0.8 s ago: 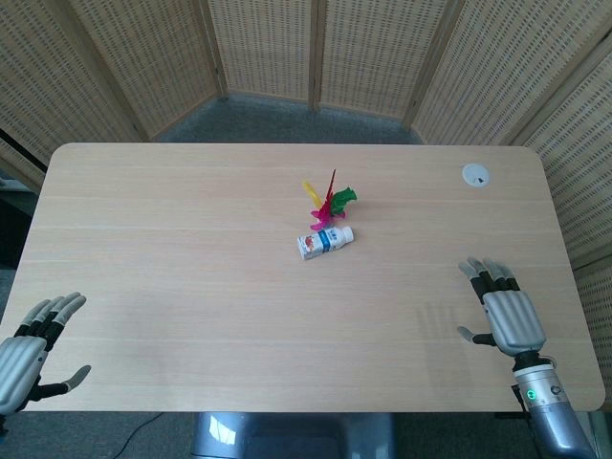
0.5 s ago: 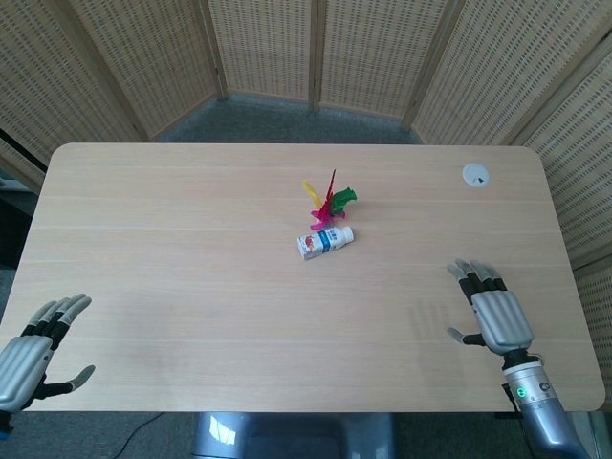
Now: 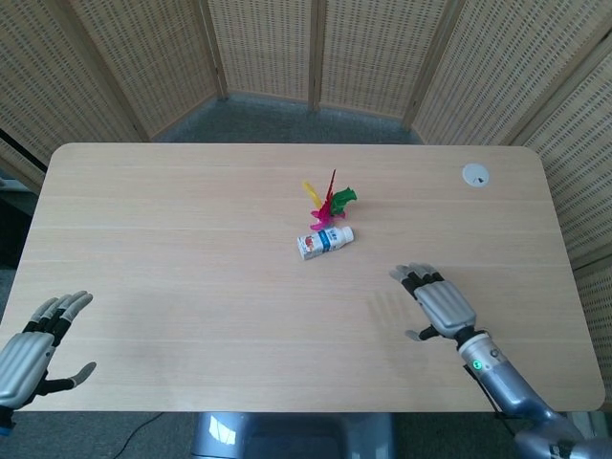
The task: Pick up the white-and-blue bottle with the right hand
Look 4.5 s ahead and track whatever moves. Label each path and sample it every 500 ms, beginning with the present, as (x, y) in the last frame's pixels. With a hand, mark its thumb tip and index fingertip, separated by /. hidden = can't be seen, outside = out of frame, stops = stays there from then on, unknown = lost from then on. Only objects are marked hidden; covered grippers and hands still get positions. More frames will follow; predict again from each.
white-and-blue bottle: (324, 243) (324, 243) (324, 243) (327, 247) (338, 258) (344, 263) (344, 263) (360, 276) (381, 273) (398, 269)
left robot hand: (95, 363)/(92, 296) (94, 356)/(90, 291) (90, 356)/(85, 291) (89, 355)/(84, 290) (98, 353)/(95, 288) (95, 356)/(92, 290) (82, 359)/(76, 294) (75, 360)/(67, 295) (83, 363)/(76, 298) (86, 369)/(80, 303)
right robot hand: (406, 333)/(390, 273) (357, 304)/(336, 252) (339, 290)/(318, 241) (333, 287)/(310, 238) (359, 308)/(335, 255) (368, 307)/(346, 254) (352, 293)/(332, 244) (352, 290)/(340, 261) (369, 284)/(362, 259) (384, 281)/(380, 254)

